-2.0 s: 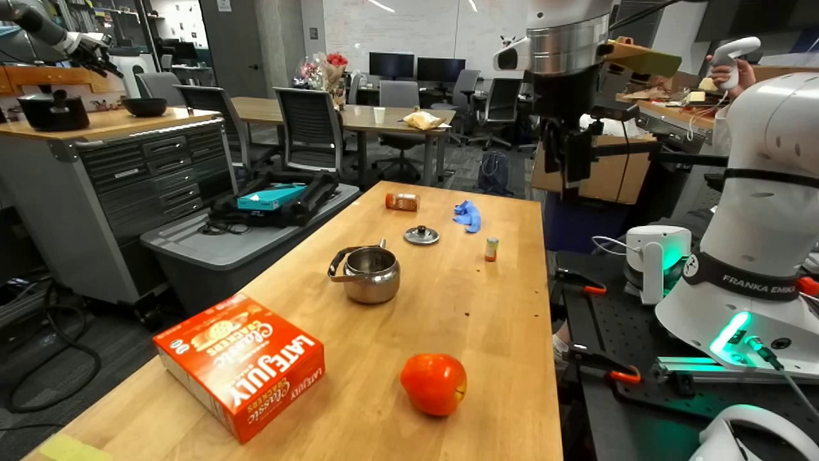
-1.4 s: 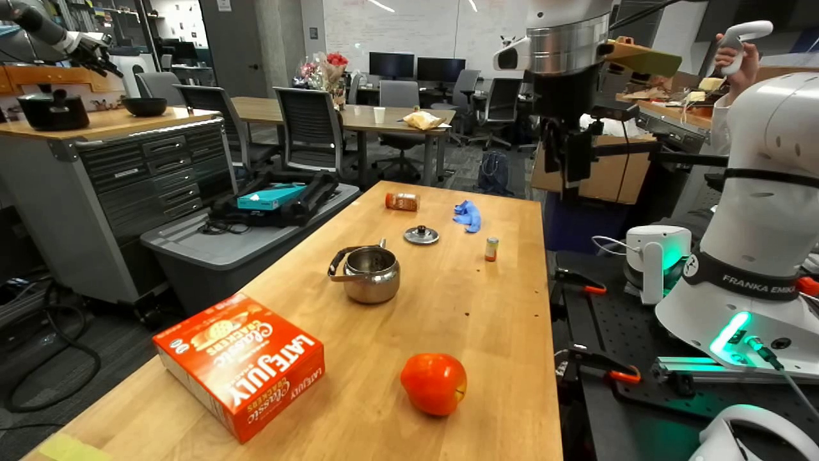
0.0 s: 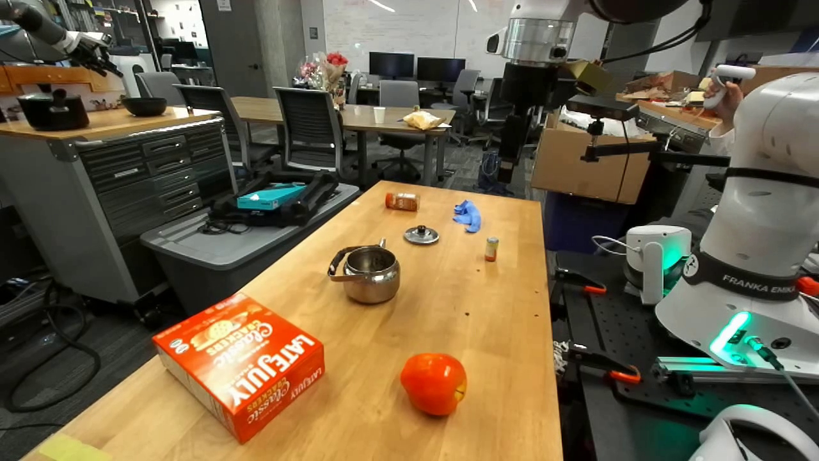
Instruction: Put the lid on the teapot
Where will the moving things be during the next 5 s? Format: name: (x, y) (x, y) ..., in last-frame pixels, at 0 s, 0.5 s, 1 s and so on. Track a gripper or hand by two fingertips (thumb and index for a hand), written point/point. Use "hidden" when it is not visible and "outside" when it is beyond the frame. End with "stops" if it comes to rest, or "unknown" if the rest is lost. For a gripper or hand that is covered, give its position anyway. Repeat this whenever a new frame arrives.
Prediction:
operator's hand: (728, 83)/(708, 86) (705, 92)/(687, 93) (682, 101)/(667, 101) (669, 115)/(656, 114) (663, 125)/(650, 125) (661, 132)/(649, 132) (663, 141)/(650, 141) (663, 144)/(651, 147) (664, 147)/(652, 151) (662, 154)/(650, 159) (656, 162)/(645, 168)
gripper: (511, 164)/(504, 181) (500, 173)/(488, 188) (488, 181)/(475, 195) (466, 172)/(449, 182) (449, 183)/(431, 193) (438, 188)/(416, 198) (439, 192)/(415, 201) (439, 204)/(412, 212) (439, 205)/(412, 212) (440, 206)/(412, 213) (439, 212)/(411, 220)

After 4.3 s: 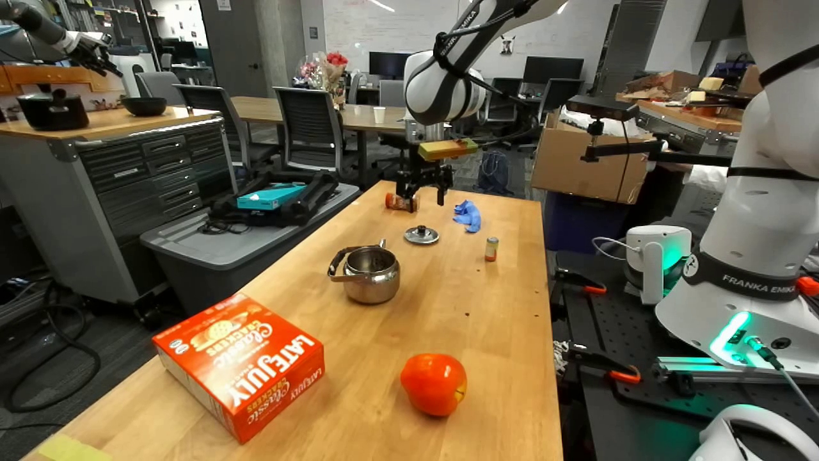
steel lid with black knob: (421, 236) (421, 236) (421, 236) (421, 236) (421, 236) (420, 234) (416, 231) (411, 229) (405, 227) (399, 226) (394, 226)
operator's hand: (665, 149)/(653, 152) (657, 161)/(647, 166) (656, 163)/(644, 169) (656, 164)/(643, 170) (657, 163)/(644, 169) (662, 154)/(650, 159) (673, 137)/(660, 140) (671, 130)/(659, 133) (668, 125)/(656, 128) (664, 120)/(653, 123) (665, 115)/(653, 118)
gripper: (440, 205)/(412, 212) (440, 209)/(412, 216) (438, 215)/(410, 223) (438, 221)/(410, 230) (432, 227)/(415, 233) (424, 229)/(416, 232) (421, 226)/(413, 228) (420, 216)/(412, 219) (411, 215)/(403, 218) (404, 217)/(396, 221) (398, 219)/(391, 224)

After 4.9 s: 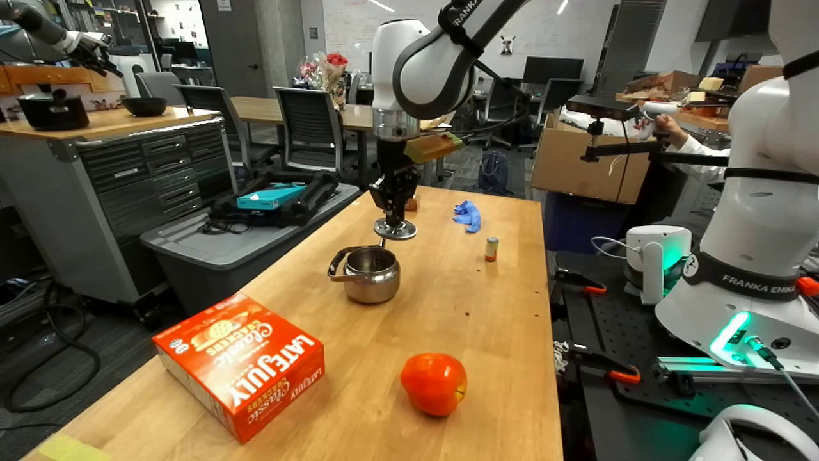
steel lid with black knob: (394, 228) (392, 222) (390, 224) (389, 239) (384, 259) (376, 262) (366, 256) (362, 249) (367, 253) (370, 258) (377, 258)
operator's hand: (664, 117)/(653, 119) (666, 111)/(654, 115) (661, 120)/(648, 123) (652, 130)/(639, 132) (644, 128)/(632, 130) (642, 124)/(630, 127) (640, 123)/(628, 125) (638, 128)/(627, 131) (641, 138)/(630, 141) stops
gripper: (399, 219)/(392, 224) (396, 213)/(389, 217) (395, 214)/(388, 218) (394, 228)/(387, 233) (390, 253)/(384, 260) (379, 253)/(372, 259) (371, 248)/(363, 253) (365, 236)/(356, 241) (372, 245)/(364, 249) (373, 249)/(365, 254) (383, 249)/(375, 255)

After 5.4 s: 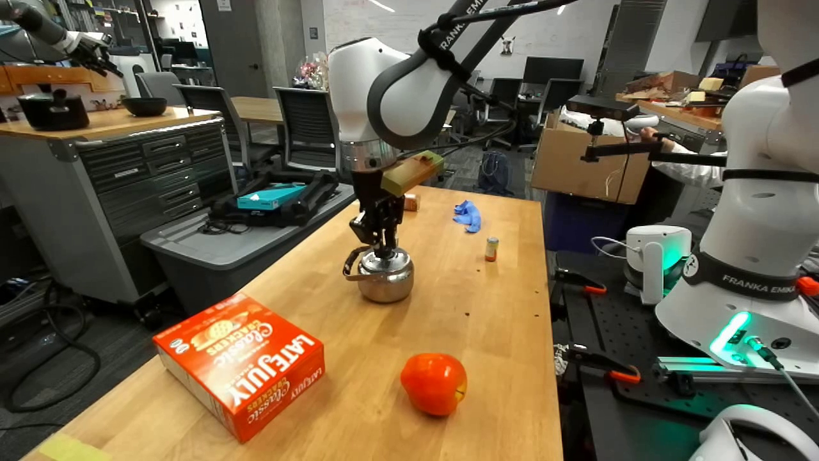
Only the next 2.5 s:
operator's hand: (648, 129)/(636, 133) (671, 103)/(656, 104) (693, 79)/(675, 79) (710, 75)/(692, 78) (726, 71)/(708, 77) (735, 69)/(717, 77)
gripper: (390, 247)/(381, 256) (397, 231)/(376, 252) (412, 206)/(397, 227) (442, 197)/(437, 212) (477, 201)/(477, 215) (489, 202)/(490, 216)

